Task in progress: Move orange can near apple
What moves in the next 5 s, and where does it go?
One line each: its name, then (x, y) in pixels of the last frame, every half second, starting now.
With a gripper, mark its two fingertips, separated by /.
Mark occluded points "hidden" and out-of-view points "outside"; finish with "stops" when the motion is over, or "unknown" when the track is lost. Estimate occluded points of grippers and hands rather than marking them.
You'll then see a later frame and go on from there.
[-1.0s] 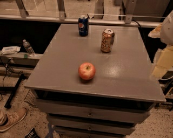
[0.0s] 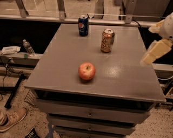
orange soda can: (108, 41) (108, 41) (108, 41) (108, 41) (108, 41) (108, 40) (109, 39) (110, 38) (111, 35) (109, 39) (109, 42)
robot gripper with yellow fingers: (142, 64)/(149, 29) (135, 59)/(142, 27) (128, 53)/(136, 25) (120, 49)/(127, 25) (108, 47)/(116, 26) (101, 44)/(108, 28) (101, 42)/(107, 30) (102, 39)/(106, 30) (104, 36)/(106, 26) (102, 40)/(104, 29) (102, 44)/(104, 32)

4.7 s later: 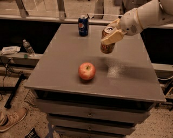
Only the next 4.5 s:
orange soda can: (108, 40) (109, 43) (109, 49) (108, 54) (105, 55) (102, 56) (102, 57) (101, 58) stops
robot gripper with yellow fingers: (102, 42)/(104, 30) (103, 45)/(105, 33) (104, 51)/(105, 39) (104, 56)/(103, 44) (101, 58)/(100, 46) (99, 59)/(97, 47) (98, 60)/(96, 48) (97, 60)/(95, 48) (98, 64)/(95, 46) (102, 68)/(95, 41)

